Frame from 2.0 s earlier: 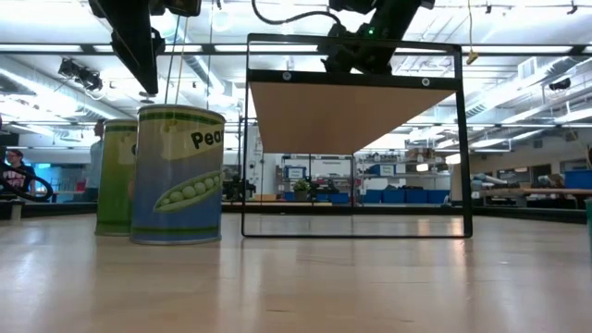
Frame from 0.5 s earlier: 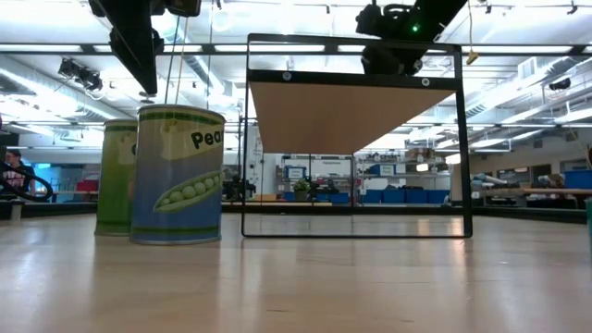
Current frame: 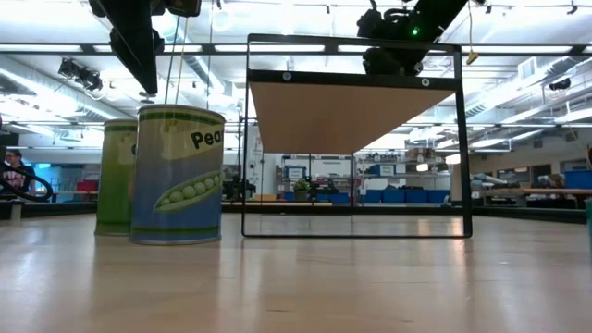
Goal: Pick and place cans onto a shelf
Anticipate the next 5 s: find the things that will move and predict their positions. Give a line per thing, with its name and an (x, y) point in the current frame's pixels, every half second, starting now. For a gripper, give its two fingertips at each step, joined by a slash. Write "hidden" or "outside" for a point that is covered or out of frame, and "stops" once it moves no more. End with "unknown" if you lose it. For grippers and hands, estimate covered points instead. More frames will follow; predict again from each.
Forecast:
robot's right gripper: (360, 109)/(373, 104) (355, 80)/(363, 88) (346, 72)/(351, 81) (336, 74)/(341, 83) (334, 93)/(335, 102) (337, 103)/(336, 111) (346, 105)/(345, 114) (347, 102)/(348, 110) (356, 87)/(360, 95) (358, 90)/(372, 107) (349, 94)/(363, 118)

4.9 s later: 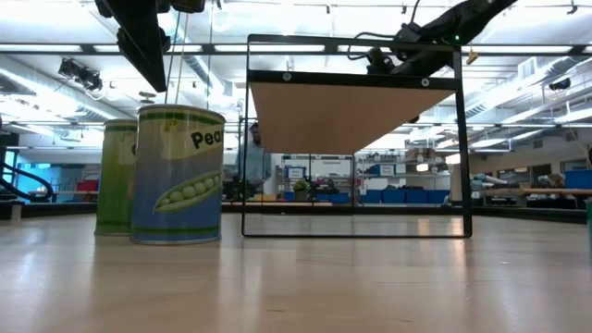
robot's left gripper: (163, 92)/(160, 67) (163, 92)/(160, 67) (163, 92)/(160, 67) (159, 91)/(155, 64) (158, 89)/(152, 63) (159, 89)/(153, 63) (159, 89)/(153, 63) (159, 89)/(154, 63) (199, 74)/(211, 43) (194, 75)/(216, 41) (192, 75)/(214, 39)
robot's right gripper: (351, 94)/(366, 118) (344, 89)/(357, 114) (340, 83)/(352, 109) (338, 90)/(350, 115) (373, 89)/(380, 103) (377, 114)/(367, 119) (362, 112)/(355, 116) (388, 93)/(383, 104) (457, 52)/(441, 73) (541, 17)/(504, 57) outside/(542, 64)

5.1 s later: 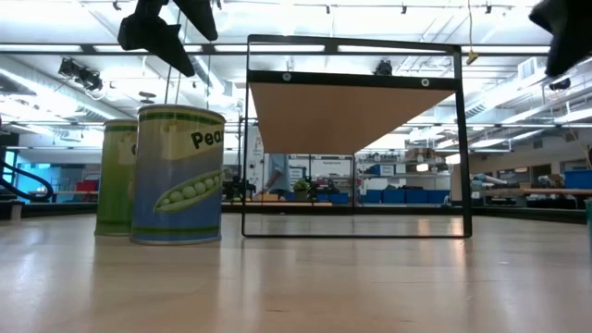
short teal can: (590, 228) (590, 228) (590, 228) (590, 228) (590, 228) (586, 217) (571, 154) (518, 117) (442, 104) (388, 86) hidden
robot's left gripper: (192, 75)/(214, 39) (192, 75)/(212, 40) (192, 75)/(212, 40) (192, 75)/(212, 40) (192, 75)/(212, 40) (192, 75)/(212, 40) (192, 75)/(211, 40) (191, 76)/(210, 41) (177, 88)/(188, 54) (187, 92)/(192, 67) (183, 92)/(187, 65)
robot's right gripper: outside/(553, 77) outside outside outside/(573, 181) outside/(570, 207) outside/(585, 227) outside/(535, 151) (552, 103)/(504, 115) (452, 96)/(442, 104) (376, 95)/(374, 108) (354, 106)/(356, 118)

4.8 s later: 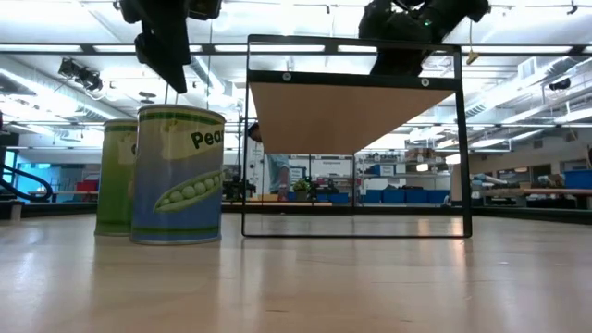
robot's left gripper: (183, 92)/(188, 65) (177, 90)/(178, 61) (167, 89)/(165, 55) (150, 93)/(149, 62) (144, 98)/(144, 80) (149, 96)/(124, 80) (159, 129)/(139, 116) (137, 130)/(110, 106) (167, 111)/(137, 82) (175, 139)/(160, 124) (162, 149)/(155, 141)
robot's right gripper: (361, 99)/(360, 111) (354, 99)/(358, 110) (367, 82)/(370, 97) (386, 88)/(385, 96) (360, 124)/(369, 122) (360, 131)/(372, 129) (383, 94)/(397, 99) (399, 94)/(411, 102) (409, 82)/(425, 94) (399, 74)/(417, 87) (396, 72)/(414, 86)

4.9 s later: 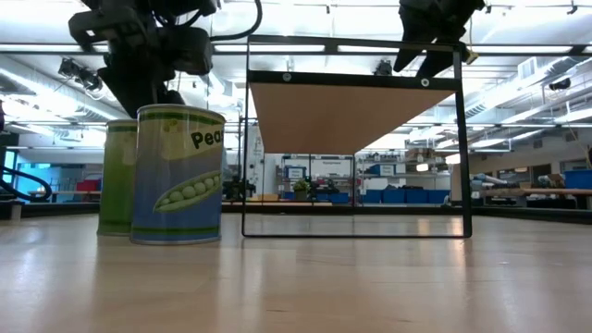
robot's left gripper: (164, 150)/(155, 141) (156, 149)/(156, 149) (172, 139)/(172, 139) (191, 145)/(191, 145) (198, 153)/(197, 153) (203, 149)/(200, 142) (217, 141)/(208, 122) (214, 150)/(201, 133) (202, 170)/(181, 161) (202, 175)/(185, 168) (201, 151)/(183, 140)
robot's right gripper: (396, 72)/(414, 86) (396, 72)/(414, 86) (396, 72)/(413, 85) (396, 71)/(413, 85) (396, 70)/(412, 85) (390, 66)/(407, 82) stops

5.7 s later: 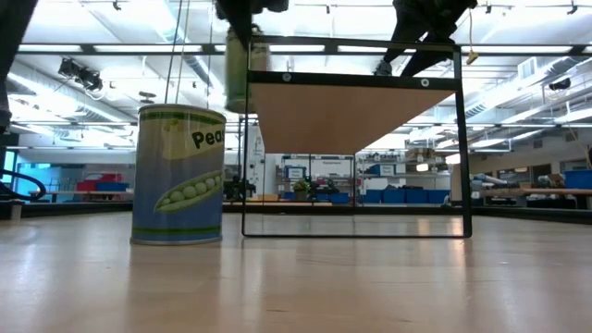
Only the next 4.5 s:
tall green can: (248, 70) (268, 76) (289, 81) (295, 86) stops
robot's left gripper: (251, 73)/(247, 52) (279, 79)/(281, 64) (289, 77)/(293, 62) (297, 81)/(301, 65) (297, 79)/(301, 66) (299, 61)/(301, 49) (274, 16)/outside outside outside (163, 77)/(125, 48)
robot's right gripper: (386, 63)/(402, 79) (385, 62)/(401, 78) (384, 61)/(400, 78) (384, 61)/(399, 78) (384, 61)/(399, 78) (384, 60)/(399, 78) (384, 61)/(399, 78) (398, 67)/(410, 84) (434, 43)/(427, 69) (461, 4)/(451, 38)

